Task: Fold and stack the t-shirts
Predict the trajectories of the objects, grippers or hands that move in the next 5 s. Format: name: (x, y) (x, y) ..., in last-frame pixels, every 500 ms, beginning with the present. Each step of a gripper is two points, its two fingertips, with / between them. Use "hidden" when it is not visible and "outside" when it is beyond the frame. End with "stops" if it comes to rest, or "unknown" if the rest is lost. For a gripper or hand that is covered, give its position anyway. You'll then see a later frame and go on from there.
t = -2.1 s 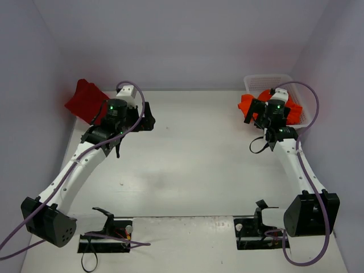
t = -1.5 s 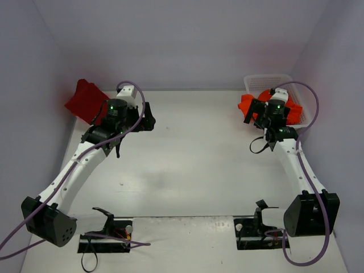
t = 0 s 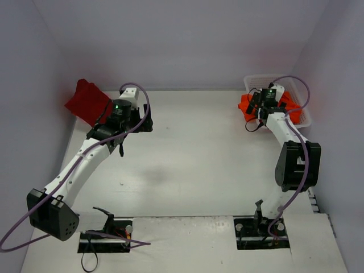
orange t-shirt: (271, 108) (271, 108) (271, 108) (271, 108) (263, 99) (254, 90) (247, 85) (235, 79) (221, 91) (203, 97) (184, 102)
robot's left gripper: (130, 122)/(151, 122) (130, 126)/(151, 126) (129, 126)/(150, 126) (129, 127)/(150, 127) (129, 127)/(150, 127) (130, 126)/(151, 126) (135, 126)/(155, 124) (137, 124)/(157, 123) (136, 129)/(156, 127) stops
robot's right gripper: (252, 112)/(270, 119) (250, 108)/(267, 114) (253, 109)/(262, 112) (257, 109)/(258, 110) (268, 81)/(269, 81) (263, 65)/(264, 66) (257, 45)/(258, 45) (254, 26)/(254, 27) (254, 20)/(254, 19) (212, 53)/(212, 53) (167, 65)/(167, 65)

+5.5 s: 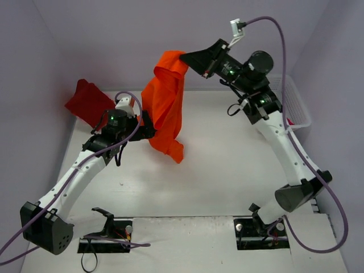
orange t-shirt: (164, 106) (202, 129) (207, 125) (193, 112) (196, 116) (196, 116) (195, 116) (197, 120) (194, 131) (187, 141) (177, 151)
robot's left gripper: (136, 130)/(155, 128) (137, 130)/(155, 127) (162, 130)/(175, 128) (173, 125)/(183, 124) (183, 124)/(184, 124) (180, 119)/(185, 118) (183, 119)/(184, 119) (165, 119)/(166, 119) (143, 119)/(145, 119) (123, 113)/(125, 113) (112, 113)/(114, 113)
robot's right gripper: (181, 56)/(181, 56) (215, 81)/(215, 81) (205, 80)/(206, 80) (202, 58)/(202, 58) (201, 59)/(201, 59) (203, 59)/(203, 59) (203, 59)/(203, 59) (213, 72)/(214, 72) (219, 89)/(220, 89) (228, 110)/(229, 110) (224, 133)/(225, 133)

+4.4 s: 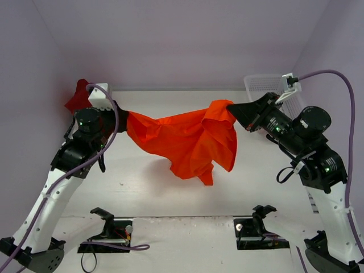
orange t-shirt: (189, 139) (177, 148) (177, 164) (186, 167) (193, 167) (197, 164) stops
robot's left gripper: (125, 112)/(128, 112) (114, 113)/(117, 113) (105, 114)/(107, 113) (110, 116)/(113, 116) (131, 149)/(143, 148) (135, 165)/(146, 163) (143, 169)/(152, 166) (145, 173)/(154, 170) (148, 175)/(156, 171) (150, 177)/(158, 174) (151, 179)/(159, 176)
robot's right gripper: (228, 105)/(229, 105) (225, 129)/(225, 128) (223, 149)/(224, 149) (222, 152)/(222, 153) (223, 139)/(224, 139) (224, 136)/(225, 136) (223, 135)/(223, 135) (221, 133)/(222, 134) stops

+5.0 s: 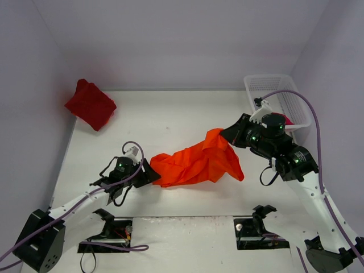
robot's left gripper: (151, 179)/(159, 176) (154, 180)/(162, 176) (153, 176)/(162, 173) (153, 177)/(161, 174) (153, 179)/(161, 175) (153, 179)/(161, 175) (156, 179)/(165, 176) (160, 178)/(162, 178) (159, 176)/(161, 175) (154, 169)/(161, 167) (152, 176)/(161, 173)

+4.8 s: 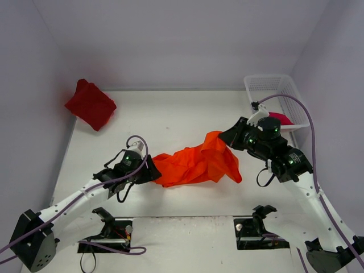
robot's left gripper: (151, 176)/(160, 174) (152, 178)/(161, 175) (154, 179)/(163, 176) (158, 182)/(166, 179) (156, 184)/(165, 182) (158, 187)/(167, 184) (162, 186)/(170, 184) (160, 185)/(169, 183) (158, 186)/(167, 184) (162, 183)/(168, 181) (161, 183)/(168, 181)

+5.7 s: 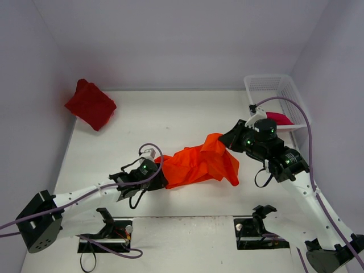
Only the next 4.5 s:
robot's left gripper: (160, 183)/(167, 182) (164, 182)/(168, 181) (165, 182)/(168, 181) (165, 181)/(167, 181) (163, 173)/(165, 173) (160, 171)/(162, 171) (160, 172)/(164, 172) (156, 177)/(161, 176) (154, 178)/(160, 178) (151, 179)/(156, 179)

